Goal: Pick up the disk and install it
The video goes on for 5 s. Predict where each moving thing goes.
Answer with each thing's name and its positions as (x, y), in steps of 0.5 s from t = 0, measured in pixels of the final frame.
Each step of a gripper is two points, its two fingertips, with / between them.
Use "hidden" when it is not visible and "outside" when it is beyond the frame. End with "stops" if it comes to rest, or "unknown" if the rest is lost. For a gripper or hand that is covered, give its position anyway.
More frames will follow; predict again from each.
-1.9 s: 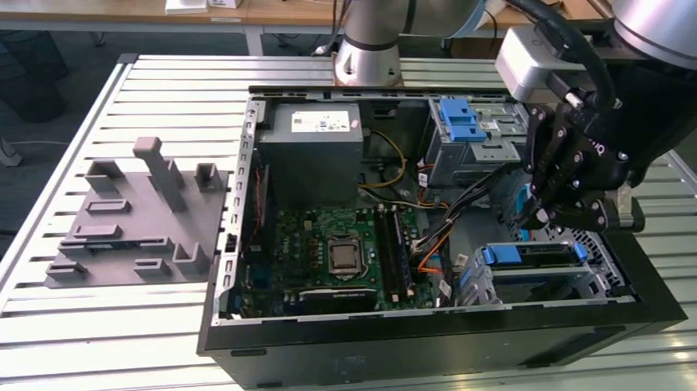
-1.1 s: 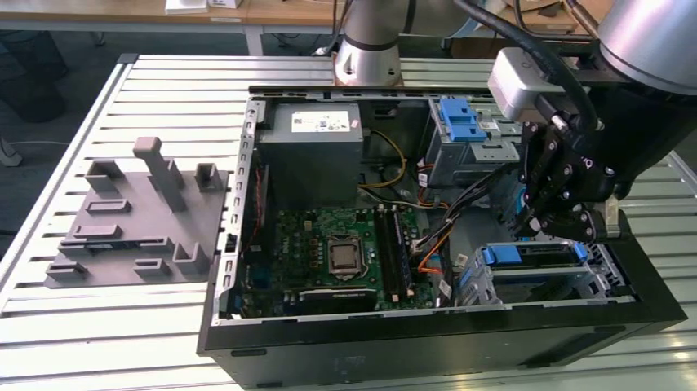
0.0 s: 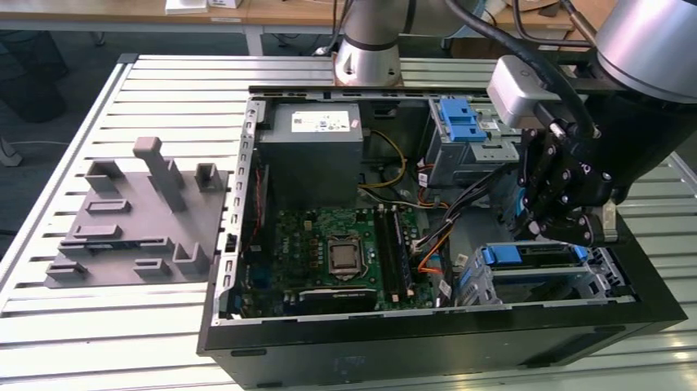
gripper: (523, 233)/(524, 234) (523, 234)/(523, 235) (523, 234)/(523, 235) (525, 234)/(525, 234) (537, 229)/(537, 229) (549, 223)/(549, 224) (559, 219)/(559, 220) (564, 213)/(564, 213) (561, 205)/(561, 206) stops

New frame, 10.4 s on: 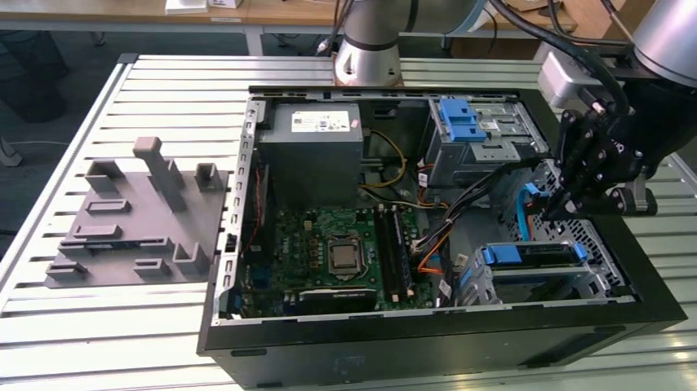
gripper: (558, 210)/(560, 215) (559, 215)/(561, 220) (559, 221)/(561, 226) (559, 224)/(562, 229) (560, 224)/(562, 229) (560, 225)/(562, 230) (561, 227)/(563, 233) (561, 230)/(563, 235) stops

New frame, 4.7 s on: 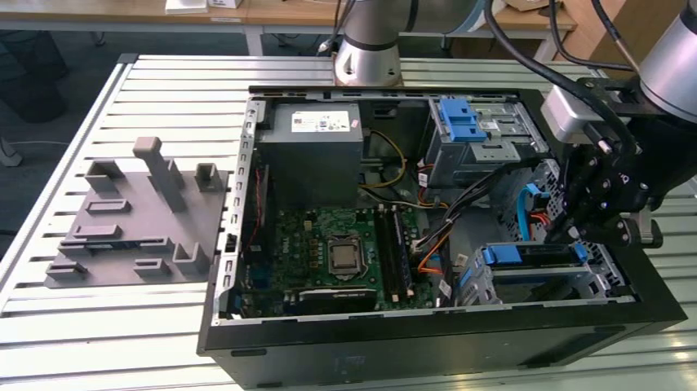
gripper: (561, 234)/(563, 239) (561, 235)/(563, 241) (563, 242)/(565, 248) (563, 244)/(568, 254) stops

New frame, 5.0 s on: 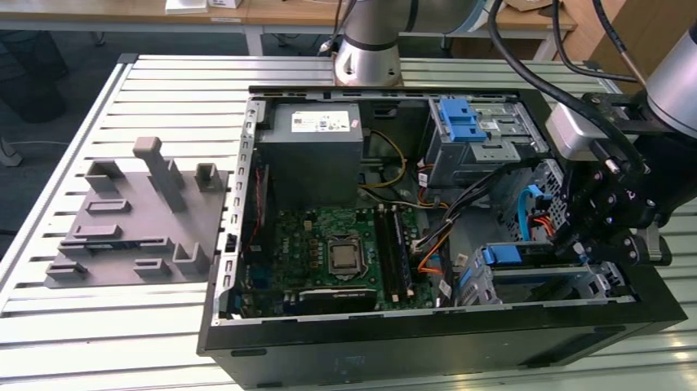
gripper: (563, 243)/(569, 255) (563, 242)/(569, 255) (562, 239)/(570, 258) (561, 239)/(569, 258) (561, 239)/(568, 257) (561, 241)/(567, 255) (564, 247)/(564, 248) (565, 246)/(565, 247) (568, 243)/(568, 243) (571, 240)/(571, 241) (573, 238)/(573, 238)

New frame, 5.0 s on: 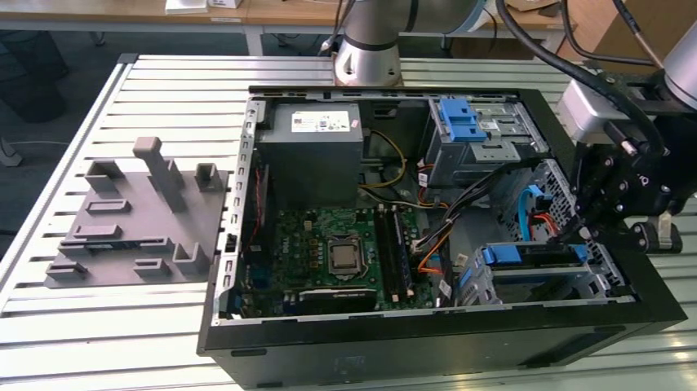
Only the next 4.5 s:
gripper: (573, 238)/(573, 238) (571, 235)/(574, 241) (570, 232)/(575, 243) (567, 229)/(572, 241) (564, 229)/(568, 241) stops

